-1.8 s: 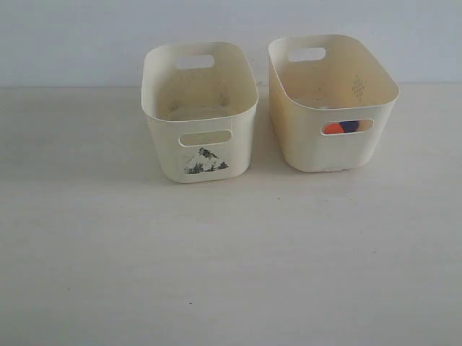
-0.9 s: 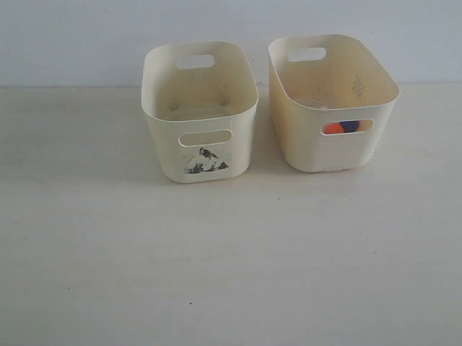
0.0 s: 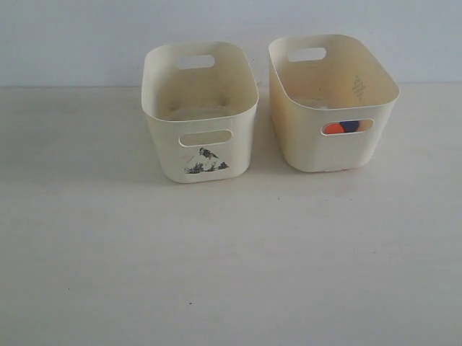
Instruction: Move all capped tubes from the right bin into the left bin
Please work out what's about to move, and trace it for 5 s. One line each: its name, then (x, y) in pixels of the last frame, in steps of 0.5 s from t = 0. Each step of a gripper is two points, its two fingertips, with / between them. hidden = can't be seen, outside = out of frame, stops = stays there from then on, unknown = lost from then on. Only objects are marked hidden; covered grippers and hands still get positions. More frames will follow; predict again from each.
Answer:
robot's right gripper: outside outside outside outside outside (321, 50)/(322, 50) (317, 74)/(318, 74) (308, 88)/(309, 88) (311, 92)/(312, 92) (312, 101)/(313, 101) (299, 109)/(323, 107)

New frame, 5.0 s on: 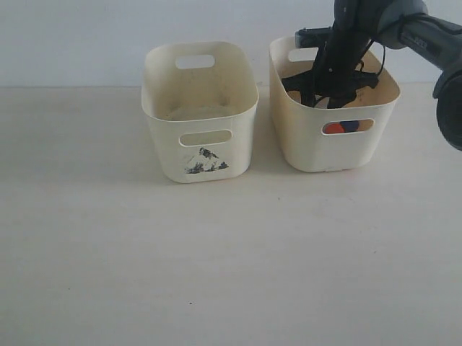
orange-capped clear tube: (330, 123) (329, 123) (327, 124) (319, 99) (307, 57) (295, 15) hidden hidden hidden hidden hidden
robot's right gripper: (299, 109)/(323, 107) (298, 113)/(328, 111) (298, 117)/(328, 115) (305, 129)/(324, 128) (308, 119)/(325, 117) (288, 1)/(308, 3) (196, 47)/(214, 45) (237, 45)/(237, 45) (313, 57)/(314, 57) (309, 96)/(309, 96) (314, 99)/(314, 99)

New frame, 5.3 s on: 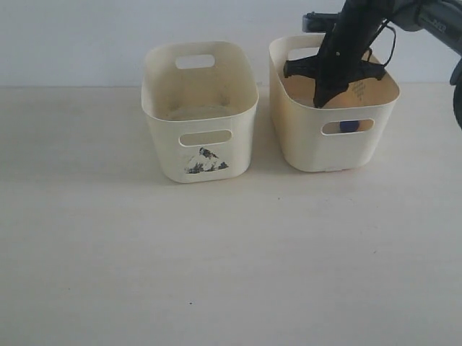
blue-capped clear tube: hidden hidden hidden hidden hidden hidden (323, 62) (233, 41) hidden hidden hidden
robot's right gripper: (311, 99)/(311, 99) (307, 112)/(307, 112) (291, 108)/(319, 109) (280, 104)/(310, 108) (283, 116)/(307, 120) (290, 123)/(305, 125) (298, 52)/(316, 53) (194, 31)/(211, 33) (207, 37)/(216, 38) (316, 33)/(317, 33) (324, 67)/(325, 67)

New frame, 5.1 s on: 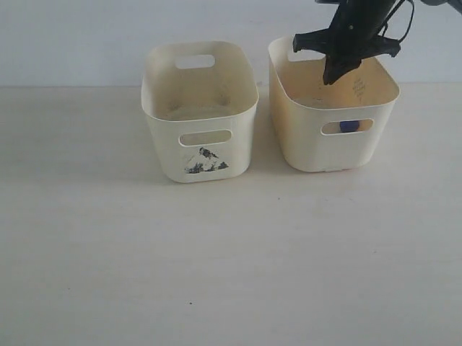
robot's right gripper: (321, 75)/(322, 75) (313, 92)/(314, 92) (302, 102)/(303, 102) (300, 92)/(300, 92) (285, 86)/(314, 89) (284, 98)/(313, 103) (274, 106)/(302, 114) (271, 103)/(300, 112) (268, 106)/(298, 113) (286, 115)/(303, 117) (287, 116)/(302, 117)

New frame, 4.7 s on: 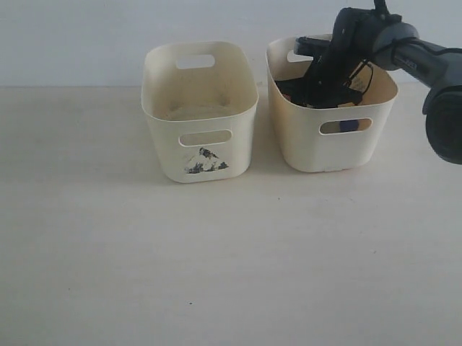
orange-capped clear tube: hidden hidden hidden hidden (237, 111) (219, 135) (209, 136) stops
robot's right gripper: (282, 115)/(304, 117) (292, 120)/(308, 120) (293, 28)/(311, 28) (200, 29)/(218, 29) (211, 51)/(212, 51) (272, 28)/(272, 28) (305, 30)/(305, 30) (310, 66)/(310, 66) (317, 75)/(317, 75) (323, 96)/(323, 96) (326, 108)/(326, 108)

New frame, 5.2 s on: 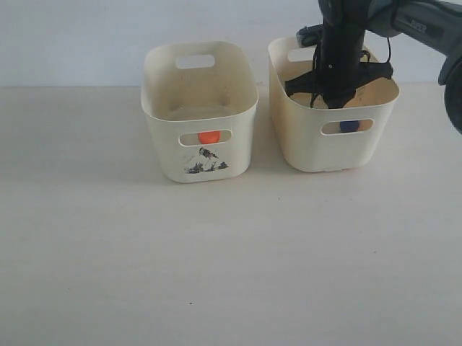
robot's right gripper: (327, 108)/(327, 108) (329, 117)/(329, 117) (340, 110)/(340, 110) (342, 94)/(343, 94) (331, 90)/(331, 90) (327, 93)/(328, 93) (320, 95)/(320, 95) (315, 103)/(315, 103) (306, 115)/(332, 106) (305, 123)/(345, 111) (300, 122)/(348, 109)

